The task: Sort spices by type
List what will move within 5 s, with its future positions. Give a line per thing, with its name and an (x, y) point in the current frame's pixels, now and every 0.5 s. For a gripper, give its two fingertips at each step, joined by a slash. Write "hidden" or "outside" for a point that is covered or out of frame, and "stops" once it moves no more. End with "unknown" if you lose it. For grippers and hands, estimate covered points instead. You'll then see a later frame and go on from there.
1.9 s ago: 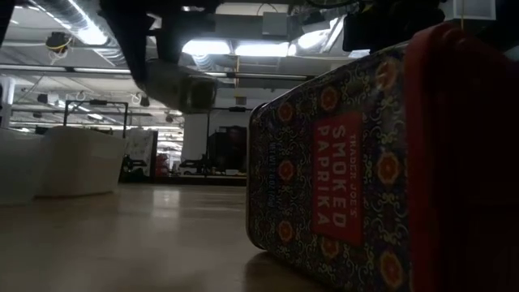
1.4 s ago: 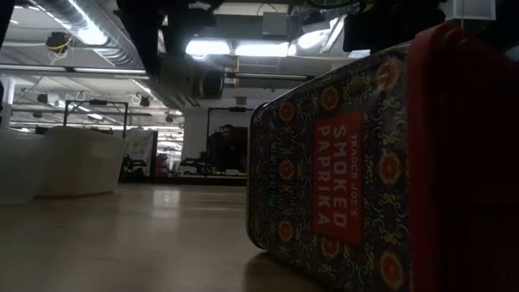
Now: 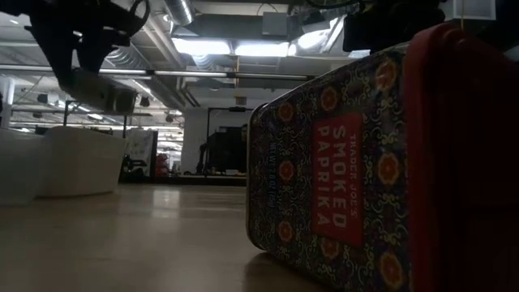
glass spice jar with white label: (101, 92) (77, 110) (54, 128) (56, 137) (76, 138) (83, 137) (90, 134) (94, 132) (94, 132) (94, 132) (84, 132)
robot's left gripper: (90, 87)/(69, 86) (66, 107)/(43, 106) (32, 121)/(4, 119) (40, 132)/(12, 131) (63, 127)/(38, 124) (68, 125)/(44, 122) (75, 123)/(52, 120) (82, 119)/(61, 117) (81, 119)/(61, 117) (80, 119)/(61, 117) (62, 116)/(48, 113)
robot's right gripper: (380, 101)/(376, 113) (355, 88)/(353, 102) (328, 67)/(328, 85) (328, 68)/(327, 84) (329, 68)/(327, 84) (314, 60)/(313, 76) (266, 78)/(270, 94) (225, 80)/(231, 96) (180, 72)/(188, 91) (130, 113)/(145, 125) (123, 129)/(141, 138)

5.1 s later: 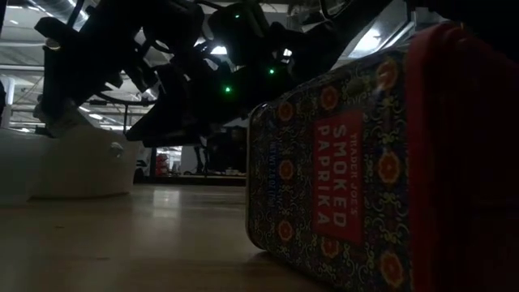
glass spice jar with white label: (82, 132) (84, 133) (85, 133) (55, 132) (54, 131) hidden hidden hidden hidden hidden hidden
robot's left gripper: (60, 115)/(46, 112) (67, 119)/(54, 116) (69, 120)/(54, 117) (46, 123)/(29, 121) (47, 124)/(32, 123) (51, 126)/(38, 122) (53, 128)/(40, 124) (54, 126)/(39, 124) (46, 121)/(30, 120) (46, 97)/(40, 90) (139, 65)/(131, 47)
robot's right gripper: (124, 128)/(141, 137) (124, 129)/(142, 138) (124, 129)/(142, 138) (124, 129)/(142, 138) (124, 129)/(142, 138) (125, 132)/(143, 141) (125, 132)/(143, 141) (126, 134)/(144, 142) (128, 137)/(145, 146) (144, 97)/(158, 112) (184, 1)/(198, 39)

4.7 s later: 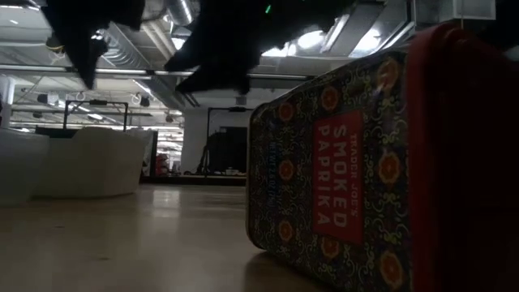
smoked paprika tin with red lid: (385, 166) (385, 166) (385, 166) (385, 166) (381, 167) (374, 169) (367, 170) (365, 170) (365, 170) (357, 169) (348, 168)
robot's left gripper: (91, 90)/(85, 80) (159, 31)/(142, 1) (155, 23)/outside stops
robot's right gripper: (163, 61)/(175, 83) outside outside outside outside outside/(383, 39) outside/(339, 74) outside/(326, 70) outside/(323, 64) (266, 14)/(313, 83) outside/(306, 74)

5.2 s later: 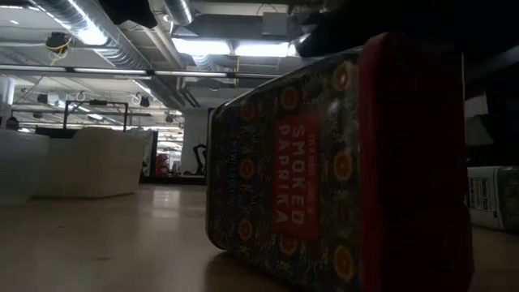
smoked paprika tin with red lid: (345, 168) (338, 171) (324, 176) (339, 171) (324, 149) (267, 101) (209, 53) (179, 39) (177, 39) (208, 26) (243, 2)
robot's left gripper: (155, 23)/outside (155, 23)/outside (155, 23)/outside (163, 38)/(145, 2) (226, 38)/outside outside (231, 12)/outside (208, 33)/outside (204, 29)/outside (225, 17)/outside outside
robot's right gripper: outside/(294, 37) outside/(324, 68) (276, 55)/(329, 115) (334, 98)/(363, 135) outside/(363, 66) outside/(310, 22) outside outside outside outside outside

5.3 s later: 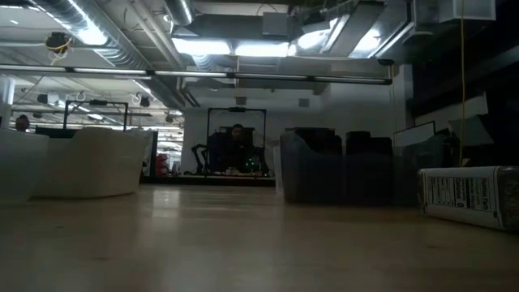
smoked paprika tin with red lid: hidden hidden hidden hidden hidden hidden hidden hidden (322, 20) (312, 56) (311, 97)
robot's left gripper: outside outside outside outside outside outside outside outside outside (225, 6)/outside (225, 31)/(217, 21)
robot's right gripper: outside outside outside outside outside outside outside outside (339, 25)/(340, 42) (321, 80)/(320, 79) (321, 114)/(323, 112)

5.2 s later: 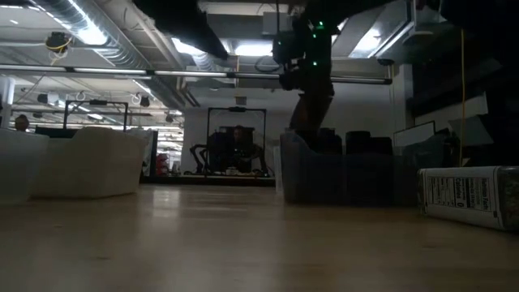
smoked paprika tin with red lid: (311, 114) (310, 152) (313, 166) stops
robot's left gripper: (229, 57)/(225, 53) (237, 84)/(239, 81) (234, 96)/(236, 91) (234, 97)/(235, 91) (234, 96)/(235, 92) (234, 96)/(235, 92) (233, 97)/(234, 92) (223, 94)/(223, 88) (161, 75)/(152, 55) (140, 68)/(126, 37) (125, 59)/(102, 22)
robot's right gripper: (316, 124)/(321, 124) (307, 148)/(312, 147) (309, 160)/(315, 158) (307, 159)/(313, 157) (307, 159)/(314, 156) (304, 155)/(312, 153) (301, 127)/(309, 128) (308, 90)/(314, 93) (325, 19)/(334, 30) outside (505, 96)/outside

